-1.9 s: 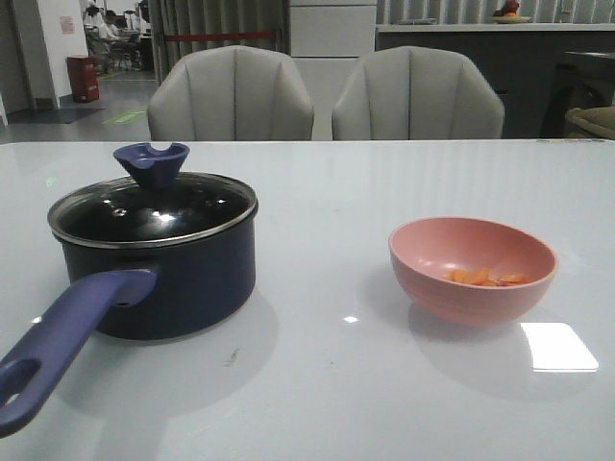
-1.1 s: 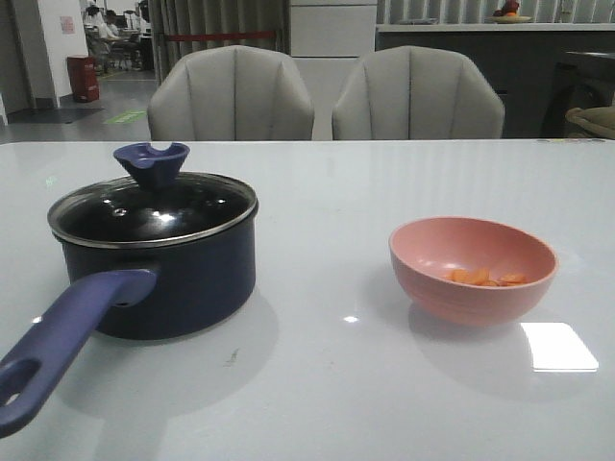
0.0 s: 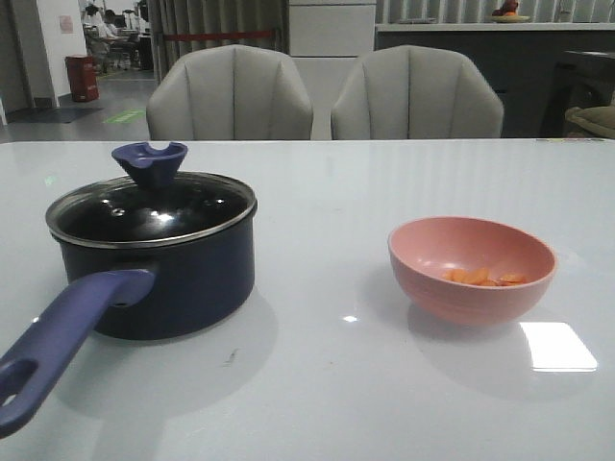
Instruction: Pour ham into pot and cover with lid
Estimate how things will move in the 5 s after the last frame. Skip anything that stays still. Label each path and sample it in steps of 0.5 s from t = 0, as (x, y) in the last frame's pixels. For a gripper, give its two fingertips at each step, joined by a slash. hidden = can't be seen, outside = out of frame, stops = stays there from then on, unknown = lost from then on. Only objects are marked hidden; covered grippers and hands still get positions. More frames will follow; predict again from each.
glass lid with blue knob: (153, 202) (153, 202) (153, 202) (153, 202) (153, 202) (153, 202) (153, 202) (115, 177) (66, 146) (37, 166) (22, 223)
left gripper: outside outside outside (42, 63)/(135, 62) (91, 118)/(176, 122) (116, 155)/(203, 160) (116, 173)/(203, 177) (74, 151)/(160, 154) (23, 120)/(108, 123) outside outside

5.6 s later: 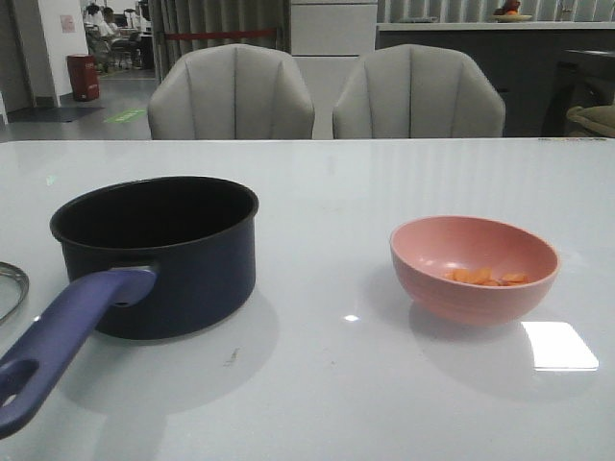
pink bowl: (474, 270) (474, 270) (474, 270) (474, 270) (474, 270) (474, 270) (474, 270) (474, 270) (474, 270) (473, 270) (448, 244)
orange ham slices: (485, 279) (485, 279) (485, 279) (485, 279) (485, 279) (485, 279) (485, 279) (485, 279) (485, 279) (484, 278) (455, 256)
right gripper: outside outside outside outside outside outside outside outside (579, 172)/(605, 178) (508, 249)/(562, 253) (494, 248)/(528, 245)

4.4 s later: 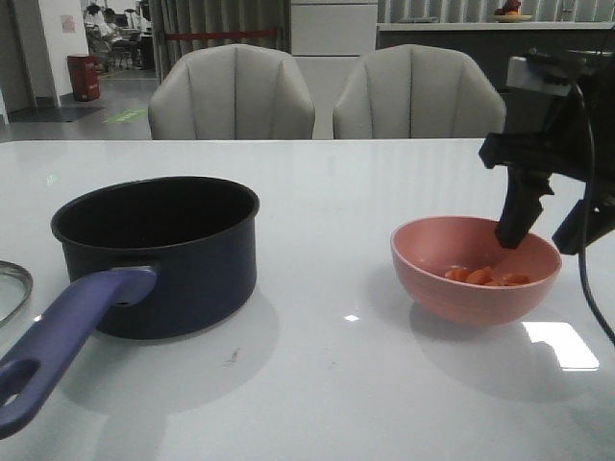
pink bowl: (474, 270) (472, 268) (344, 140) (226, 39) (152, 53) (144, 109) (169, 49) (312, 91) (485, 169) (493, 247) (495, 275)
orange ham slices: (485, 279) (480, 277) (348, 164) (231, 80) (172, 118) hidden hidden hidden hidden hidden hidden
right gripper: (506, 244)/(564, 250) (517, 273)/(552, 270) (390, 137)/(424, 134) (273, 37)/(305, 34) (195, 86)/(221, 84) (189, 158)/(207, 150) (191, 39)/(224, 45) (338, 75)/(375, 79) (525, 165)/(561, 162) (535, 244)/(572, 239) (539, 208)/(593, 201)

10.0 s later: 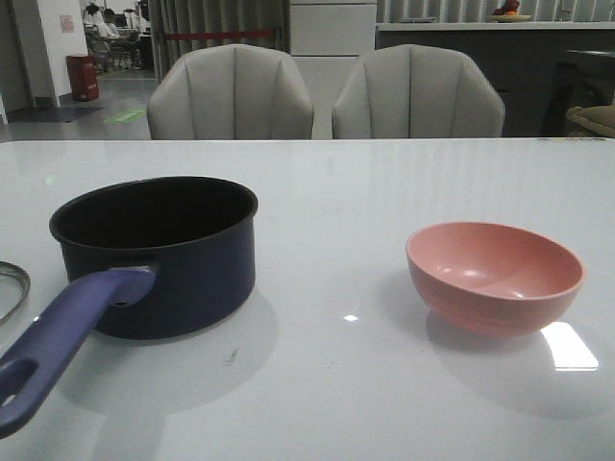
glass lid with blue knob: (4, 292) (4, 226) (27, 91) (69, 126) (111, 161) (152, 197) stops
left gripper: outside outside (0, 69)/(52, 64) (39, 103)/(98, 102) (77, 137)/(144, 140) (116, 172)/(190, 177) (95, 169)/(181, 177) (92, 143)/(179, 150) outside outside outside

